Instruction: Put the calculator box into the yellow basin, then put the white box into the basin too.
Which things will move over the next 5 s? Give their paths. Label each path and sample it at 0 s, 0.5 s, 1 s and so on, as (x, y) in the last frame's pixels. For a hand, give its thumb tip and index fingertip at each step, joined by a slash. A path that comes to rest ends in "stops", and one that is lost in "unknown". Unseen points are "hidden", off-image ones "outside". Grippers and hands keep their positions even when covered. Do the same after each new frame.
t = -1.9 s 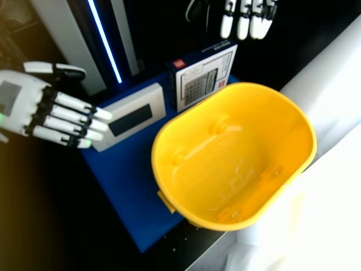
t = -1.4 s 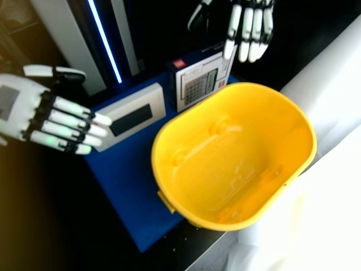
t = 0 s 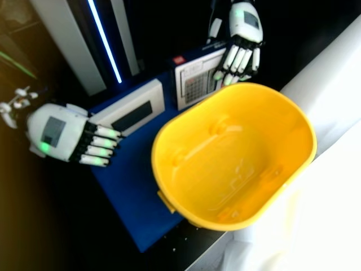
calculator box: (202, 75) (208, 62) (211, 68) (214, 81) (215, 81) (202, 67) (200, 43) (213, 24) (234, 24) (247, 51) (246, 99)
white box with dark rectangle: (126, 114) (123, 98) (113, 83) (100, 64) (93, 54) (96, 70) (102, 96) (110, 112) (122, 113) (132, 112) (135, 111)
left robot hand: (97, 117)/(124, 136) (93, 103)/(122, 122) (77, 86)/(110, 106) (57, 64)/(95, 89) (47, 51)/(87, 81) (52, 72)/(90, 97) (64, 97)/(97, 118) (78, 112)/(106, 133) (91, 114)/(119, 132) (101, 115)/(128, 131) (104, 113)/(130, 130)
right robot hand: (208, 45)/(217, 77) (218, 31)/(224, 62) (219, 38)/(227, 67) (220, 52)/(228, 81) (218, 56)/(229, 82) (213, 37)/(219, 66) (217, 12)/(224, 33) (223, 0)/(232, 4) outside outside (263, 49)/(285, 94)

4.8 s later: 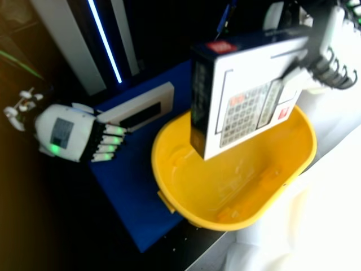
calculator box: (248, 90) (244, 111) (243, 125) (244, 137) (244, 149) stops
white box with dark rectangle: (135, 111) (135, 111) (129, 105) (122, 98) (115, 91) (100, 91) (86, 92) (62, 121) (102, 137) (181, 132) (189, 125)
left robot hand: (104, 113)/(130, 130) (104, 113)/(131, 130) (94, 106)/(124, 124) (81, 97)/(116, 116) (69, 88)/(108, 108) (43, 83)/(83, 100) (17, 79)/(58, 91) outside outside (102, 111)/(160, 140) (111, 104)/(168, 132)
right robot hand: (267, 40)/(286, 81) (257, 62)/(283, 113) outside outside outside outside outside outside (337, 13)/(351, 24) (332, 9)/(347, 29) (323, 11)/(333, 43)

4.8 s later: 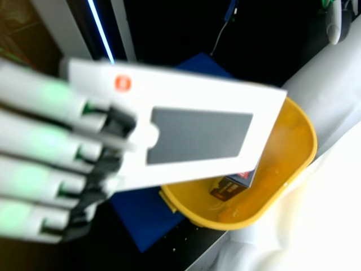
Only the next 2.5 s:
calculator box: (244, 149) (244, 149) (244, 149) (236, 152) (230, 155) (230, 155)
white box with dark rectangle: (178, 129) (205, 119) (231, 110) (231, 134) (230, 154) (230, 154)
left robot hand: (93, 107)/(153, 136) (138, 99)/(190, 125) (183, 90)/(226, 115) (207, 75)/(291, 79) (223, 56)/(344, 42) (214, 34)/(341, 8)
right robot hand: (324, 8)/(334, 42) (321, 14)/(331, 45) (318, 20)/(328, 49) outside outside (327, 20)/(341, 47)

